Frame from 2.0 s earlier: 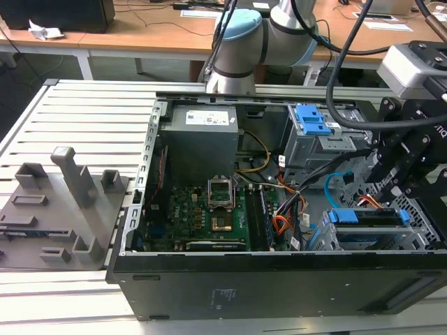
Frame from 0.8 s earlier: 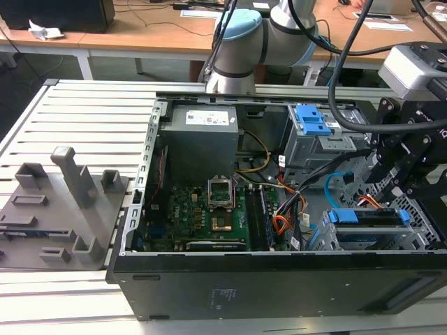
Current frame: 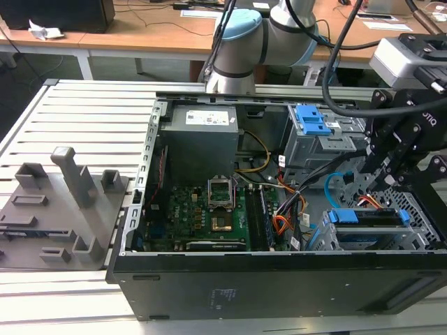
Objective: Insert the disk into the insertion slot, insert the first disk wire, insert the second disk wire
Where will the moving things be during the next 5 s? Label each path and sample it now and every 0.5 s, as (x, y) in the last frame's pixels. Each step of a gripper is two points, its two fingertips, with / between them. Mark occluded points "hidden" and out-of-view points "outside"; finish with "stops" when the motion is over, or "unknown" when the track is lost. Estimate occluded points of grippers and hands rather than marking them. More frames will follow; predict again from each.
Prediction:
gripper: (365, 170)/(375, 185) (364, 169)/(374, 184) (363, 169)/(373, 184) (360, 169)/(370, 184) (350, 163)/(360, 177) (345, 167)/(356, 181) (341, 171)/(352, 185) (345, 176)/(348, 180) (345, 176)/(348, 180) (352, 177)/(354, 180) (359, 189)/(362, 193)

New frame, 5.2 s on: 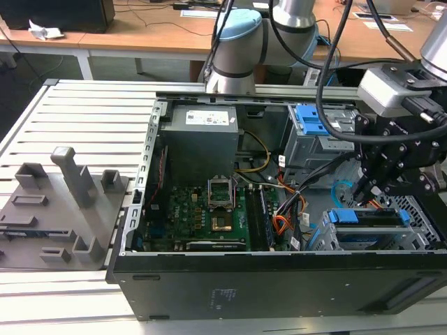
blue SATA cable: (341, 191) (342, 192) (343, 192) (346, 191) (346, 191) (350, 191) stops
gripper: (361, 193)/(364, 197) (363, 199)/(366, 203) (362, 199)/(365, 203) (361, 199)/(363, 203) (361, 199)/(363, 203) (366, 199)/(367, 203) (372, 201)/(373, 205) (372, 203)/(374, 207) (371, 205)/(373, 209) stops

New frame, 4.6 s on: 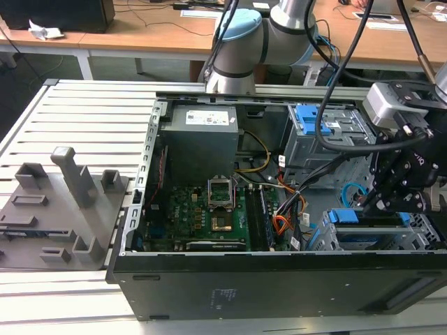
gripper: (370, 206)/(372, 210) (370, 207)/(371, 211) (369, 205)/(372, 213) (372, 200)/(376, 209) (376, 195)/(380, 204) (381, 189)/(385, 197) (382, 187)/(386, 196) (382, 189)/(385, 194) (384, 191)/(384, 192) stops

